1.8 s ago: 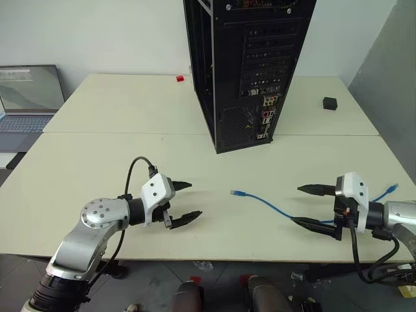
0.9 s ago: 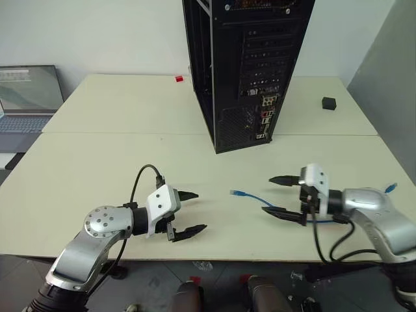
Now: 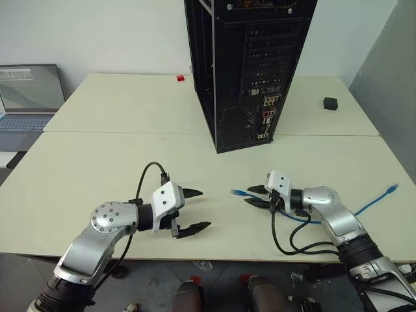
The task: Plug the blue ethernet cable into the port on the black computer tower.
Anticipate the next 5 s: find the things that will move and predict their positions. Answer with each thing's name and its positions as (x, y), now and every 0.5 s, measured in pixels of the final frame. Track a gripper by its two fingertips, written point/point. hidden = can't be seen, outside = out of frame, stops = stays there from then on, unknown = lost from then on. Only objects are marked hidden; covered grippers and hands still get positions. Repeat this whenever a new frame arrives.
blue ethernet cable: (316, 218) (308, 219) (301, 219) (301, 220) (301, 220) (301, 219) (301, 219) (301, 218) (300, 218) (304, 213) (309, 206)
left gripper: (203, 193)/(211, 223) (210, 190)/(217, 219) (217, 188)/(224, 214) (221, 198)/(223, 210) (223, 200)/(224, 206) (225, 193)/(225, 200) (225, 189)/(225, 196) (225, 188)/(224, 195) (225, 186)/(224, 193) (221, 176)/(224, 187) (216, 159)/(226, 177)
right gripper: (246, 189)/(244, 200) (238, 195)/(237, 202) (229, 201)/(229, 205) (230, 202)/(230, 205) (234, 198)/(233, 204) (242, 187)/(239, 202) (241, 183)/(239, 199) (235, 185)/(234, 196) (229, 186)/(229, 192) (237, 175)/(236, 180) (251, 155)/(250, 159)

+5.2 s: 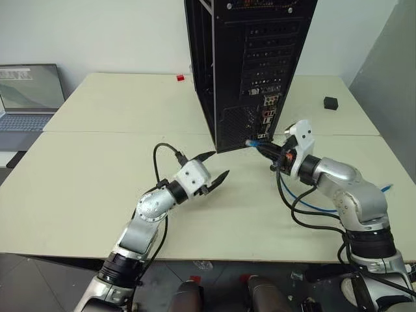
blue ethernet cable: (310, 201) (318, 194) (317, 192) (316, 191) (315, 190) (314, 189) (311, 188) (311, 188) (310, 188) stops
left gripper: (216, 151)/(229, 170) (219, 134)/(245, 151) (220, 129)/(249, 146) (223, 129)/(250, 146) (223, 130)/(251, 146) (223, 130)/(251, 146) (221, 129)/(249, 146) (217, 130)/(244, 146) (216, 130)/(243, 146) stops
right gripper: (257, 143)/(255, 147) (270, 122)/(268, 125) (273, 118)/(271, 121) (274, 117)/(272, 120) (272, 115)/(270, 118) (271, 116)/(269, 119) (266, 115)/(265, 118) stops

